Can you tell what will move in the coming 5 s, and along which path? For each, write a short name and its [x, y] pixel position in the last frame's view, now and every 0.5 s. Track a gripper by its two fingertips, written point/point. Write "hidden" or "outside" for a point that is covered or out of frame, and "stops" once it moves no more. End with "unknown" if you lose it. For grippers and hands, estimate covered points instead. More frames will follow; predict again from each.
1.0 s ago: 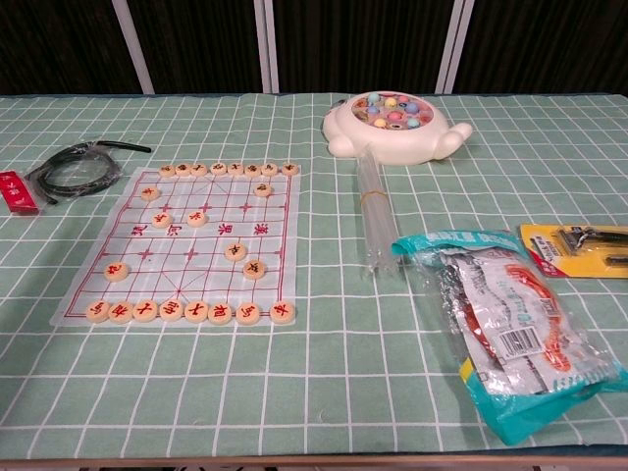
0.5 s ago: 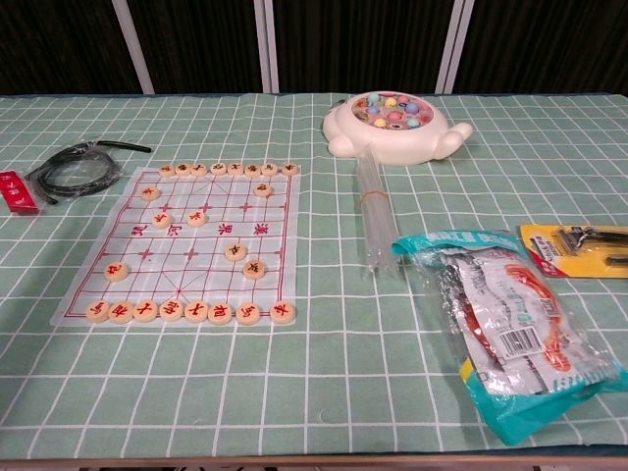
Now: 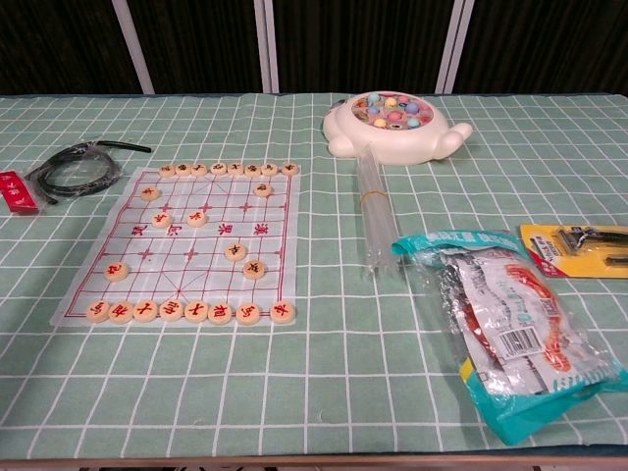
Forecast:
round xiangqi piece with red character: [150, 193] [150, 193] [150, 193] [150, 193] [150, 193] [150, 193] [150, 193] [150, 193] [150, 193] [148, 191] [142, 178]
left gripper with orange fingertips: outside [11, 161]/[40, 80] [65, 164]/[84, 116] [99, 177]/[110, 147] [125, 187]/[132, 168] [140, 199]/[146, 183] [144, 200]/[149, 183] [147, 202]/[153, 185] [148, 203]/[152, 187] [148, 200]/[152, 185] [142, 186]/[146, 172]

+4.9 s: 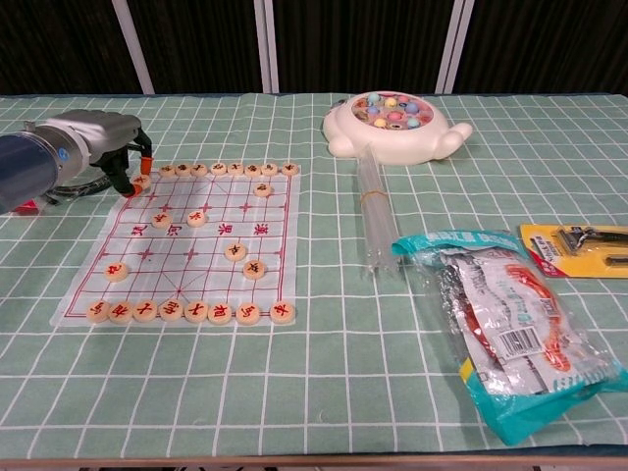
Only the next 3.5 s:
round xiangqi piece with red character: [141, 182] [144, 166] [153, 159] [161, 161] [163, 164] stops
left gripper with orange fingertips: [141, 189]/[145, 175] [145, 174]/[148, 159] [153, 167]/[156, 152] [161, 168]/[163, 154] [163, 168]/[165, 153] [164, 163]/[166, 143] [143, 132]/[150, 99] outside

